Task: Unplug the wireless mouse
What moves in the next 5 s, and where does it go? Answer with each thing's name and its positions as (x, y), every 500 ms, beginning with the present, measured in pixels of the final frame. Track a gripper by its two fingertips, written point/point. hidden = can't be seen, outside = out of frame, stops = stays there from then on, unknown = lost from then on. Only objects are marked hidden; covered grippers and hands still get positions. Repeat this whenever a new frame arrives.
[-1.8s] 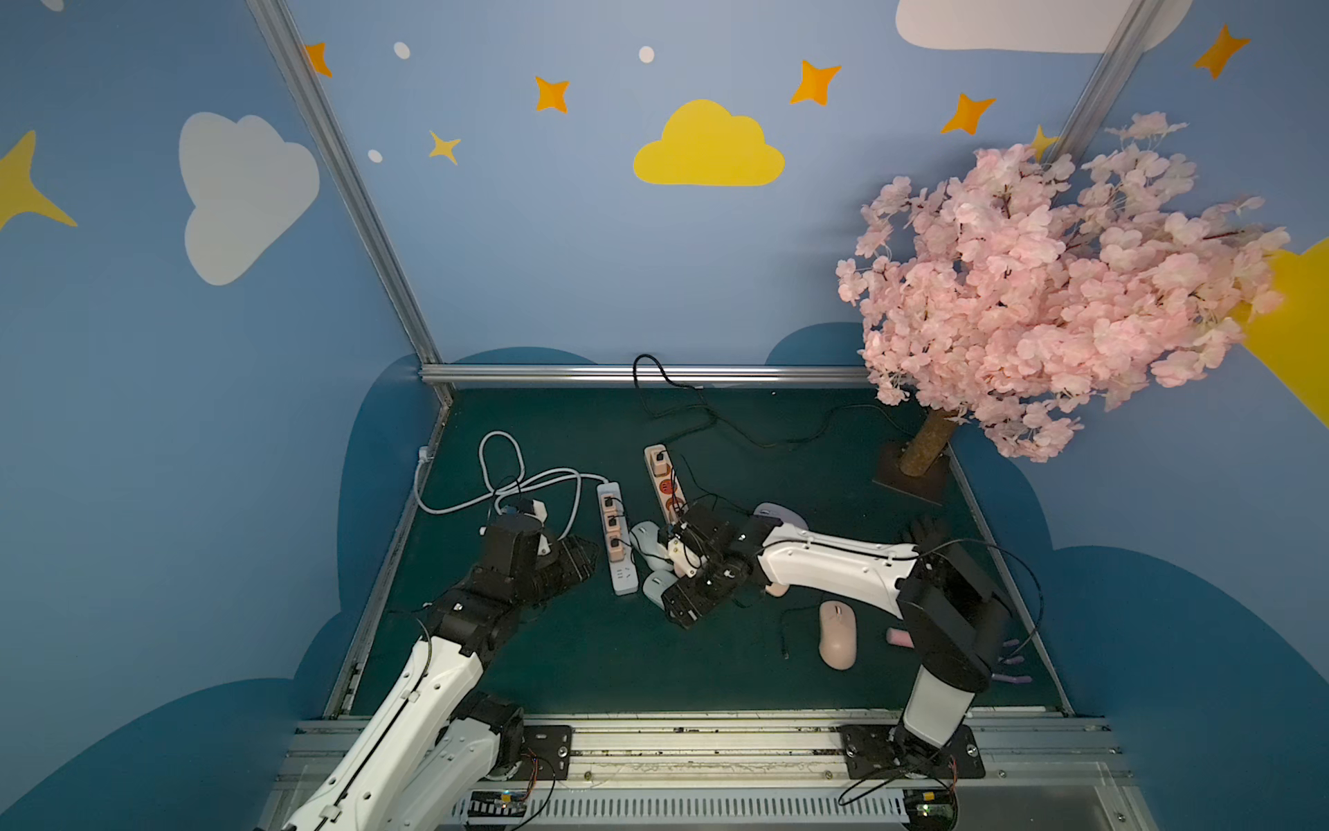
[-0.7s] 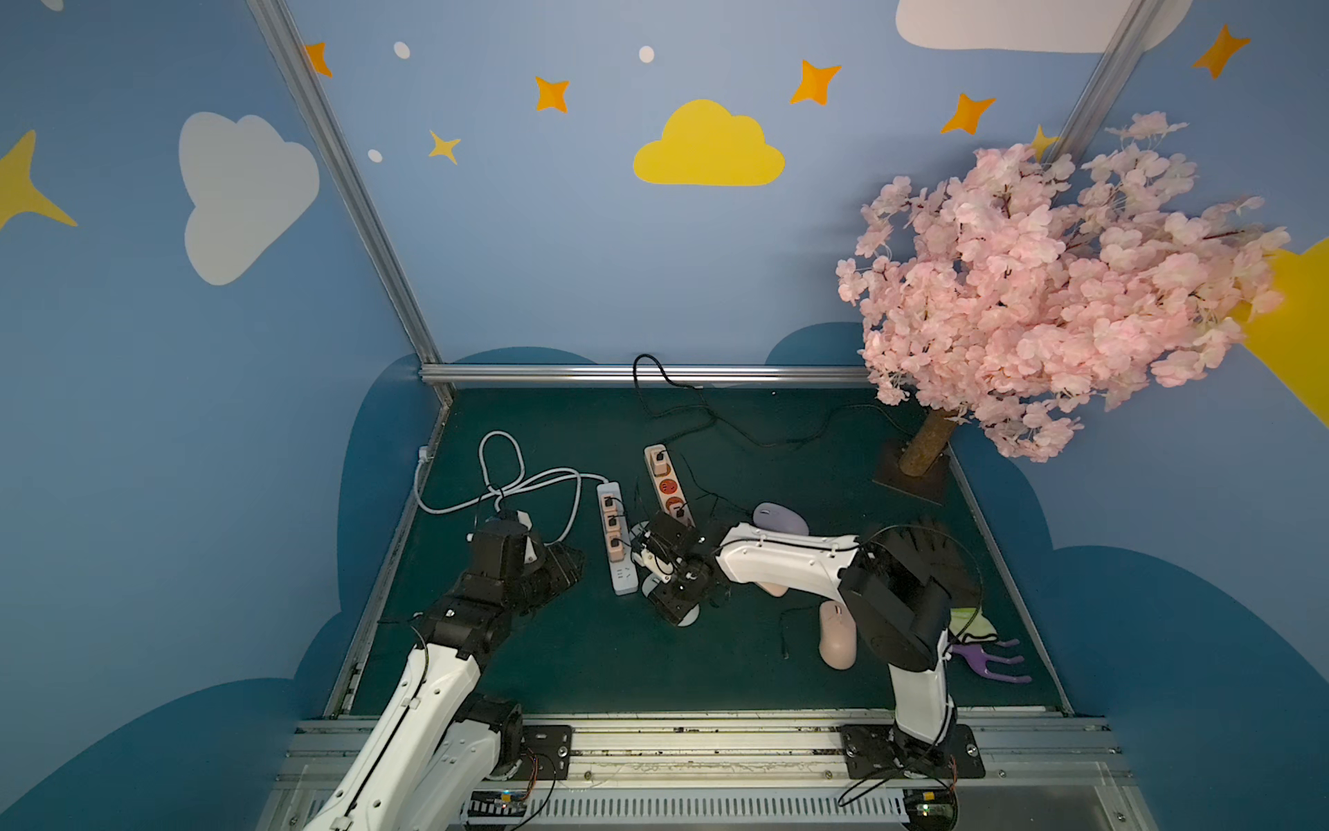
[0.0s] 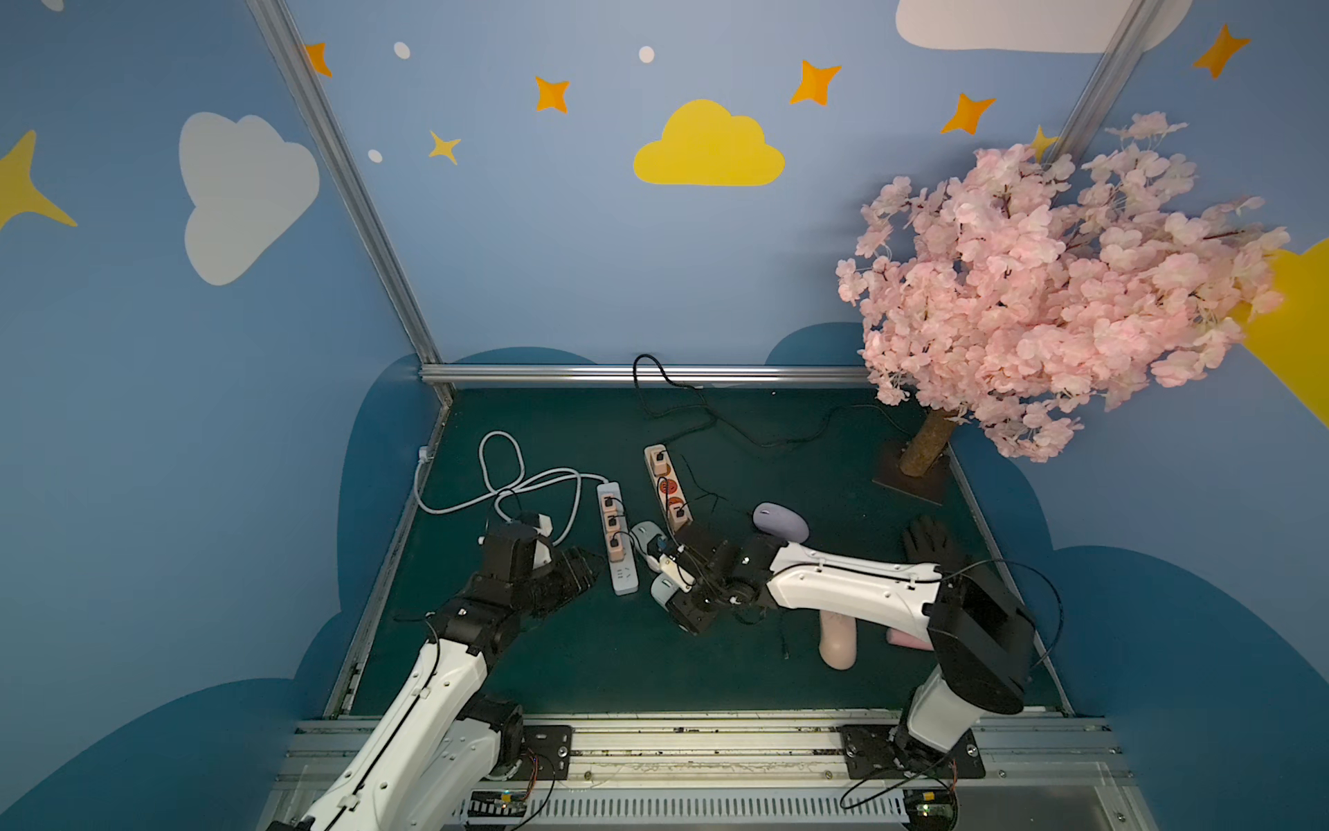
light blue wireless mouse: (675, 600) (679, 600) (678, 599) (677, 598) (677, 598) (679, 605) (682, 612) (708, 642) (748, 648) stops
robot's left gripper: (582, 577)/(604, 562) (621, 579)/(643, 571) (635, 573)/(653, 566) (645, 559)/(658, 553) (653, 560)/(654, 560) (645, 556)/(645, 556) (636, 548)/(636, 548) (639, 564)/(639, 564) (637, 571)/(638, 570) stops
robot's right gripper: (674, 615)/(693, 593) (678, 615)/(697, 592) (676, 616)/(694, 592) (675, 617)/(693, 594) (675, 618)/(693, 594) (676, 620)/(694, 596) (680, 628)/(700, 605) (696, 644)/(724, 632) (733, 650)/(763, 645) stops

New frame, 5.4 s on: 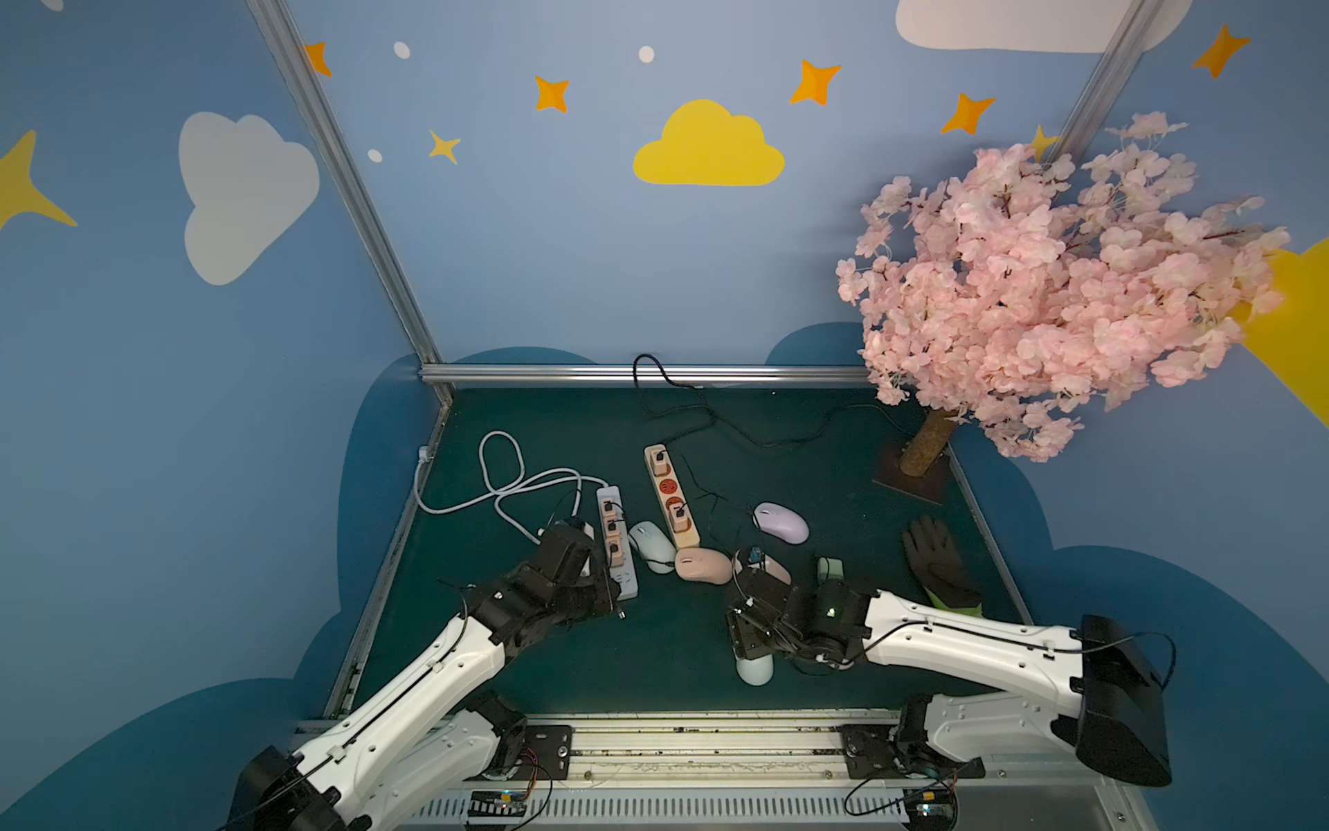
robot's left gripper: (612, 592)/(619, 590) (576, 570)/(622, 561) (591, 547)/(625, 544) (601, 554)/(622, 554) (605, 556)/(618, 556) (598, 569)/(609, 564) (604, 577)/(615, 571) (604, 578)/(614, 572) stops
robot's right gripper: (729, 628)/(766, 617) (708, 607)/(737, 595) (729, 594)/(753, 587) (733, 594)/(756, 586) (729, 600)/(753, 591) (678, 599)/(697, 590) (630, 589)/(650, 586) (624, 583)/(644, 583) (623, 588)/(638, 589) (623, 588)/(632, 590) (620, 594)/(629, 596)

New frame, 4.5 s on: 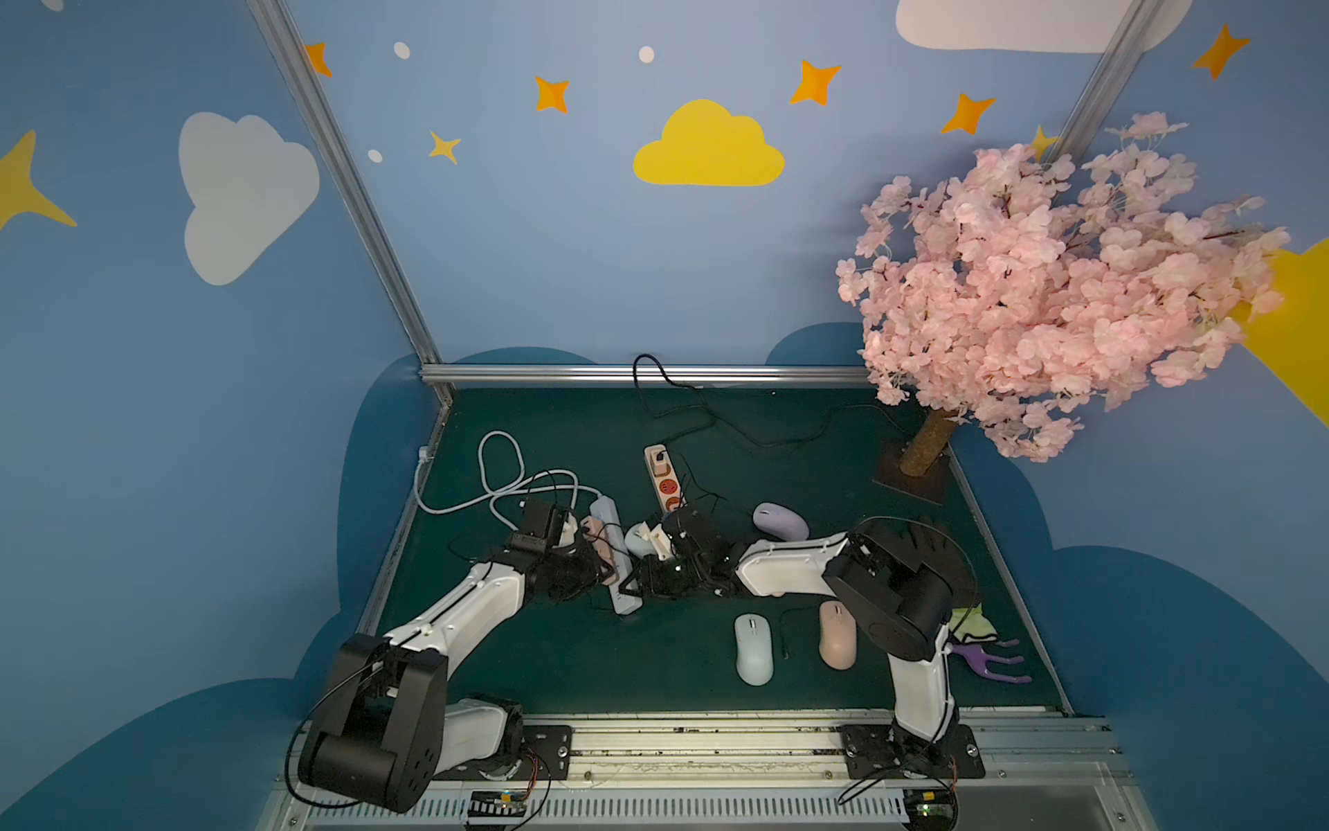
pink wireless mouse: hidden hidden (698, 584) (696, 585) (693, 587) (691, 590) (691, 592) (670, 590) stops
pink USB charger: (604, 565) (599, 570) (595, 571) (592, 571) (588, 572) (590, 580) (588, 569) (555, 558) (557, 560) (606, 555) (656, 552)
robot's left gripper: (603, 579)/(612, 573) (597, 585)/(606, 579) (591, 584)/(602, 579) (590, 588)/(601, 582) (589, 591)/(599, 584) (589, 593)/(598, 586) (580, 576)/(590, 570) (543, 568)/(555, 561) (544, 577)/(557, 571) (599, 562)/(610, 559) (665, 558)/(675, 559)
robot's right gripper: (623, 588)/(632, 590) (620, 594)/(629, 595) (616, 595)/(625, 596) (616, 597)/(625, 598) (616, 598)/(626, 599) (615, 598)/(625, 599) (624, 595)/(634, 596) (600, 581)/(609, 583) (594, 577)/(614, 578) (635, 601)/(656, 586) (693, 593)/(716, 556)

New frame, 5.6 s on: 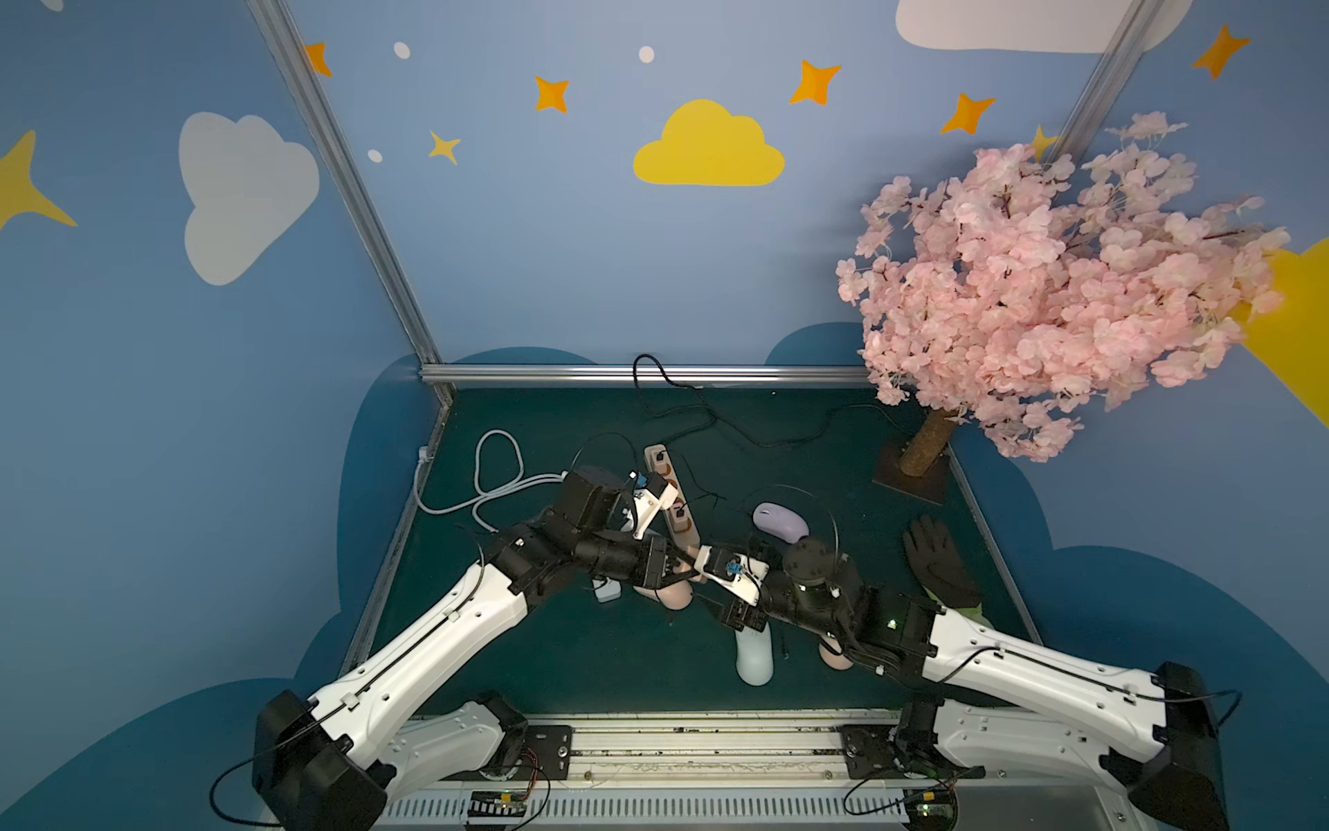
pink USB charger: (683, 561) (683, 559) (683, 559) (693, 559) (698, 560) (705, 562) (712, 565) (728, 573) (730, 578) hidden hidden
robot's left gripper: (688, 567)/(697, 569) (690, 567)/(699, 569) (689, 566)/(699, 568) (660, 549)/(679, 554) (671, 560)/(676, 562) (671, 561)/(671, 561) (656, 544)/(656, 544) (643, 555)/(644, 555) (650, 591)/(650, 591) stops
robot's right gripper: (695, 589)/(713, 543) (684, 576)/(699, 539) (684, 570)/(694, 545) (688, 571)/(700, 546) (691, 569)/(702, 545) (692, 568)/(704, 545) (708, 575)/(721, 552) (724, 588)/(743, 575) (721, 583)/(741, 579) (724, 590)/(745, 587) (741, 587)/(761, 585)

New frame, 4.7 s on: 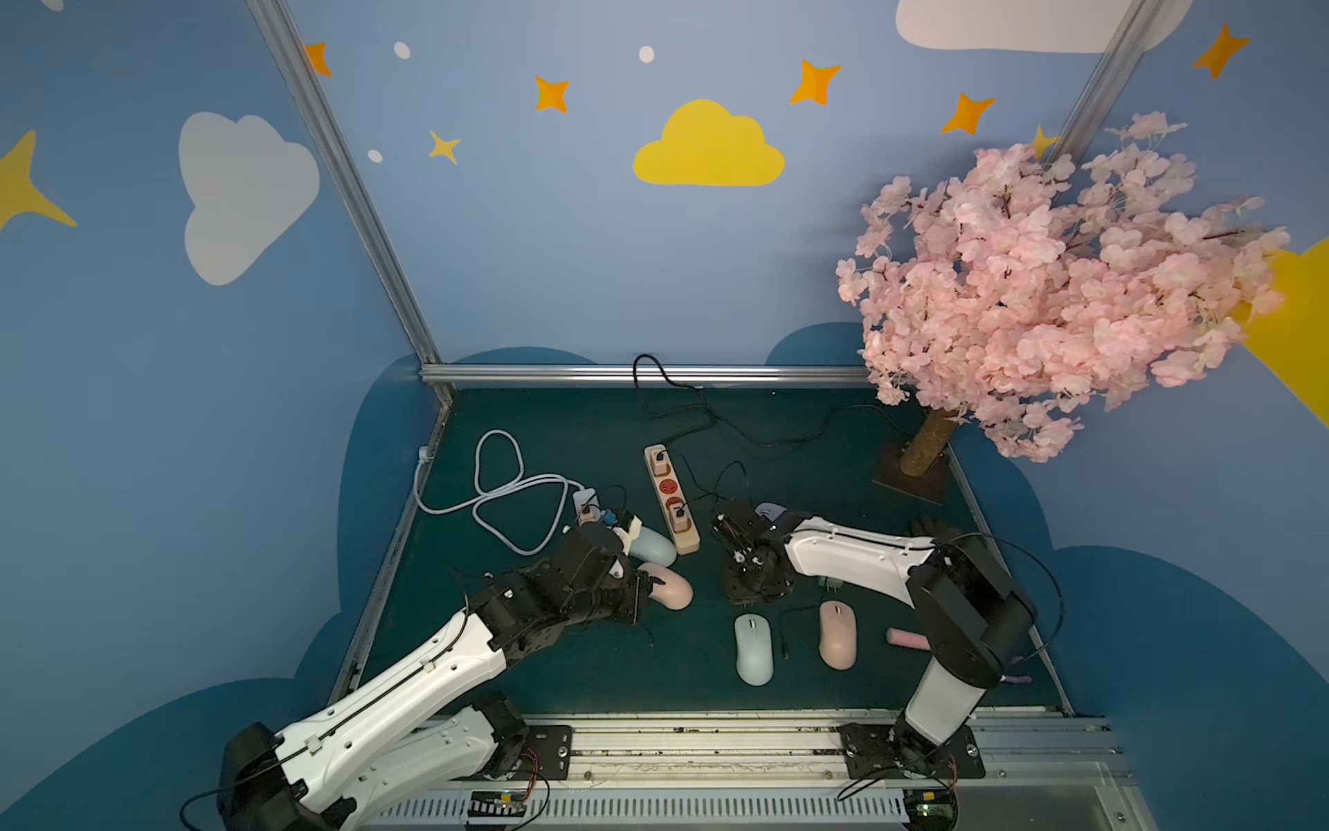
robot's left gripper: (649, 588)/(650, 588) (651, 588)/(651, 588) (653, 589)/(653, 589) (687, 619)/(687, 619) (708, 621)/(708, 621) (715, 604)/(719, 604) (700, 596)/(729, 599) (645, 561)/(690, 566) (578, 574)/(615, 560) (562, 579)/(591, 558) (556, 585)/(584, 561)
robot's right gripper: (732, 592)/(752, 590) (742, 586)/(762, 584) (737, 587)/(765, 585) (754, 552)/(803, 550) (791, 555)/(842, 554) (790, 558)/(841, 556) (789, 558)/(841, 556) (758, 585)/(801, 564) (679, 589)/(709, 556) (660, 594)/(685, 559) (653, 598)/(675, 563)

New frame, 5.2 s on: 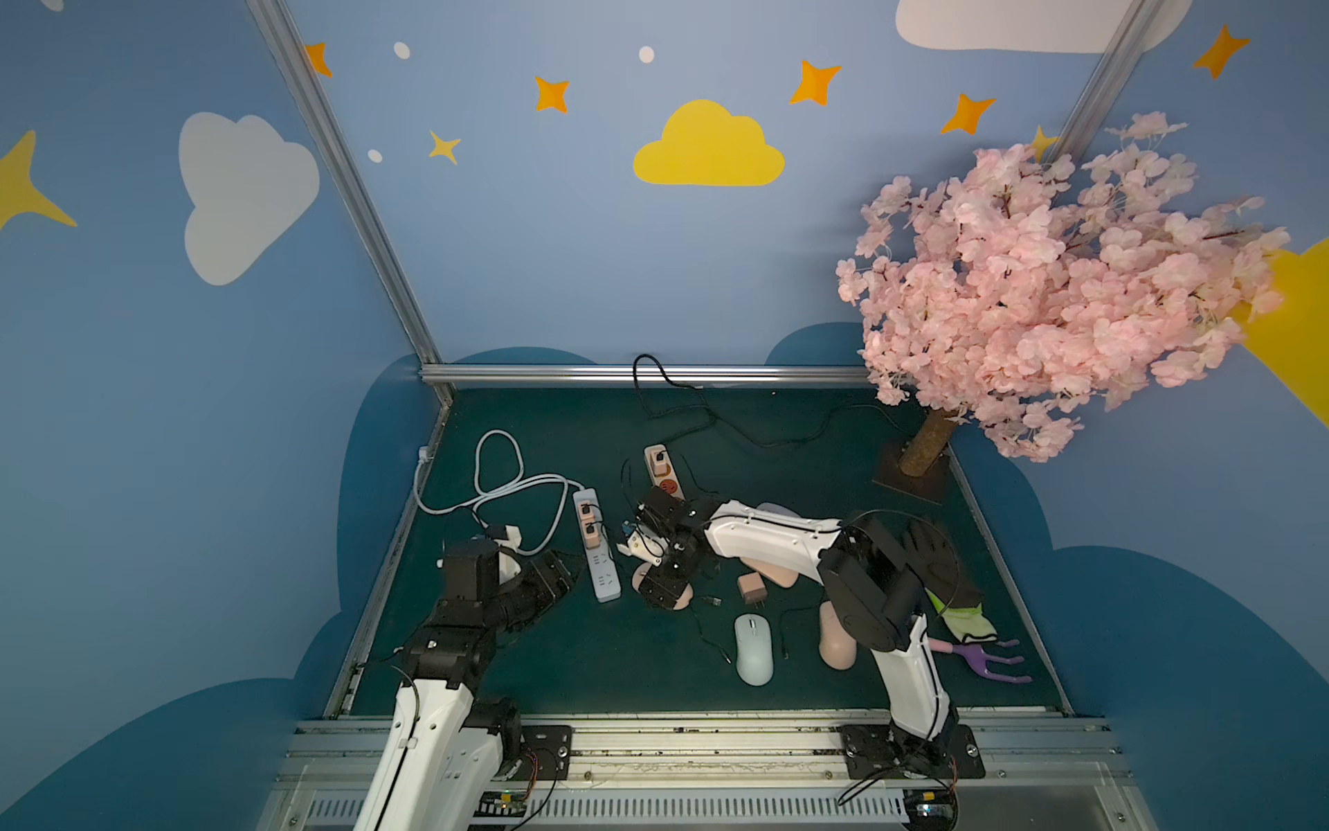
pink wireless mouse: (662, 586) (662, 586) (664, 589) (663, 589) (661, 589) (659, 587) (657, 586) (656, 588) (663, 605) (662, 616) (664, 627)
robot's left gripper: (558, 586)/(585, 562) (559, 588)/(586, 564) (561, 588)/(587, 564) (564, 587)/(590, 564) (598, 579)/(619, 562) (615, 563)/(628, 552) (621, 550)/(628, 544) (624, 546)/(624, 546) (617, 545)/(617, 545) (610, 544)/(611, 544) (600, 557)/(600, 557)
robot's right gripper: (652, 603)/(671, 569) (654, 600)/(669, 571) (657, 603)/(670, 579) (650, 597)/(665, 573) (650, 599)/(665, 576) (649, 597)/(664, 575) (647, 599)/(663, 577) (648, 599)/(663, 577) (651, 616)/(667, 592) (657, 621)/(678, 602) (647, 623)/(677, 615)

